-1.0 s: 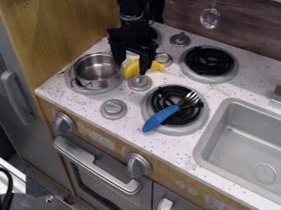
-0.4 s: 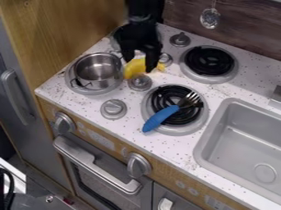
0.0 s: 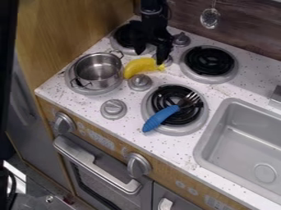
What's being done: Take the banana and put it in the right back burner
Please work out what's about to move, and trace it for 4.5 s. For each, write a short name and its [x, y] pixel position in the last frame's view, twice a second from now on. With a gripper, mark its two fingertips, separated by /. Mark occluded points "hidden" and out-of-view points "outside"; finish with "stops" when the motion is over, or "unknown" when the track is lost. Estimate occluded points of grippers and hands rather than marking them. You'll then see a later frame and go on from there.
yellow toy banana: [141, 67] [141, 67] [142, 67] [147, 67] [155, 67] [175, 62] [196, 57] [210, 58] [220, 63] [220, 62]
black robot gripper: [139, 54]/[159, 64] [137, 55]/[156, 65] [129, 61]/[149, 70] [130, 70]/[147, 78] [135, 77]/[149, 82] [155, 73]/[169, 79] [175, 70]/[191, 76] [190, 70]/[206, 76] [200, 73]/[217, 78] [191, 73]/[215, 82]

